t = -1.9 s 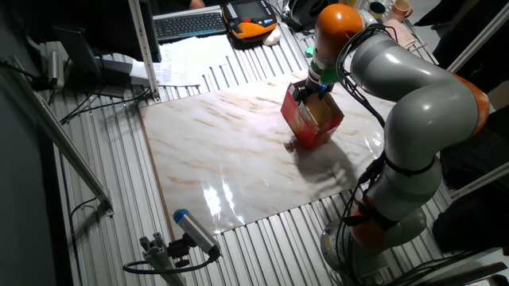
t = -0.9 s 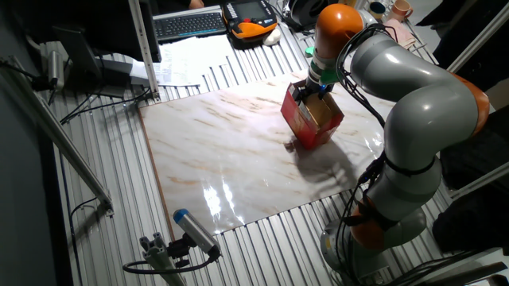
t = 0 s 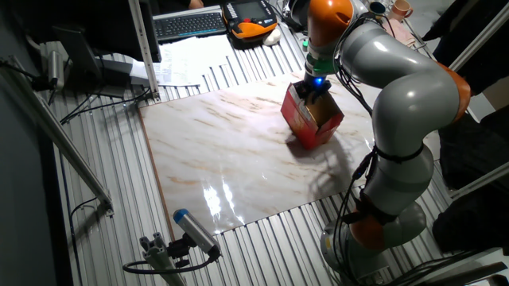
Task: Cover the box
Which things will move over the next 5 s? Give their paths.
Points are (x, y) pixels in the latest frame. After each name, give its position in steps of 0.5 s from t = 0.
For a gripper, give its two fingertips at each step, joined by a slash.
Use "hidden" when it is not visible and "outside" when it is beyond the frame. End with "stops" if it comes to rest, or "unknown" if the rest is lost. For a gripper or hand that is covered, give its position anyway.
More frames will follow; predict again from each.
gripper: (303, 102)/(311, 101) (307, 102)/(307, 102) (307, 102)/(307, 102) (307, 102)/(307, 102) (307, 102)/(307, 102) (306, 102)/(306, 102) (306, 102)/(306, 102) (308, 103)/(308, 103) (318, 108)/(318, 108) (326, 113)/(326, 113) (331, 117)/(331, 117)

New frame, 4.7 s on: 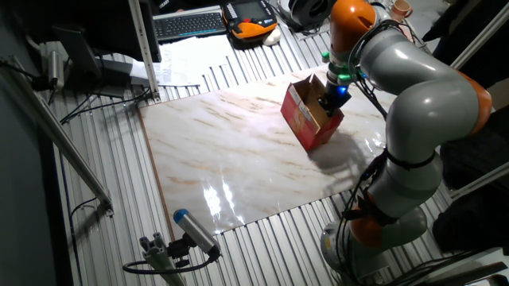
gripper: (328, 115)/(328, 115) (331, 118)/(331, 118) (326, 118)/(326, 118) (319, 116)/(319, 116) (314, 120)/(314, 120) (314, 121)/(314, 121) (314, 110)/(314, 110) (309, 102)/(309, 102) (309, 102)/(309, 102) (309, 102)/(309, 102) (306, 90)/(306, 90)

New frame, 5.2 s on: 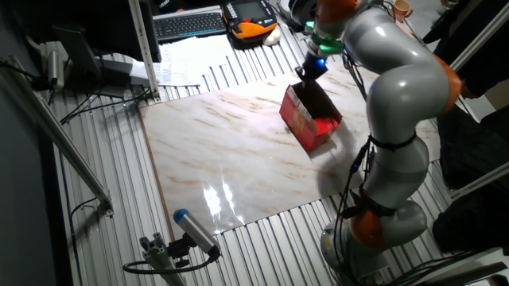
gripper: (304, 86)/(304, 86) (297, 79)/(297, 79) (296, 77)/(296, 77) (295, 77)/(295, 77) (294, 78)/(294, 78) (295, 79)/(295, 79) (296, 80)/(296, 80) (296, 82)/(296, 82) (295, 88)/(295, 88) (294, 93)/(294, 93) (294, 93)/(294, 93)

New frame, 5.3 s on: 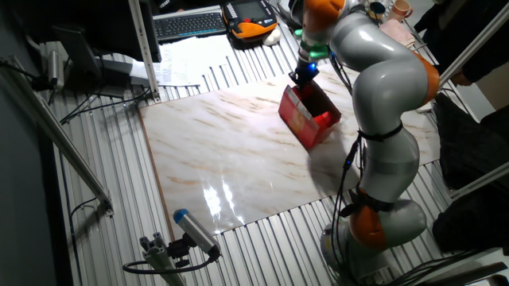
gripper: (298, 87)/(298, 87) (296, 85)/(296, 85) (292, 89)/(292, 89) (296, 93)/(296, 93) (297, 90)/(297, 90) (292, 86)/(292, 86) (294, 92)/(294, 92) (293, 95)/(293, 95) (291, 98)/(291, 98) (290, 99)/(290, 99) (294, 94)/(294, 94)

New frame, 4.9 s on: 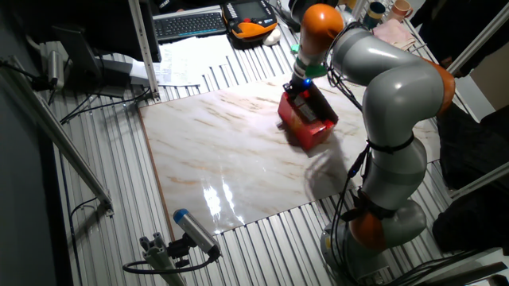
gripper: (292, 97)/(292, 97) (301, 87)/(301, 87) (313, 81)/(313, 81) (320, 83)/(320, 83) (320, 86)/(320, 86) (313, 89)/(313, 89) (305, 95)/(305, 95) (302, 98)/(302, 98) (302, 97)/(302, 97) (304, 89)/(304, 89) (299, 86)/(299, 86)

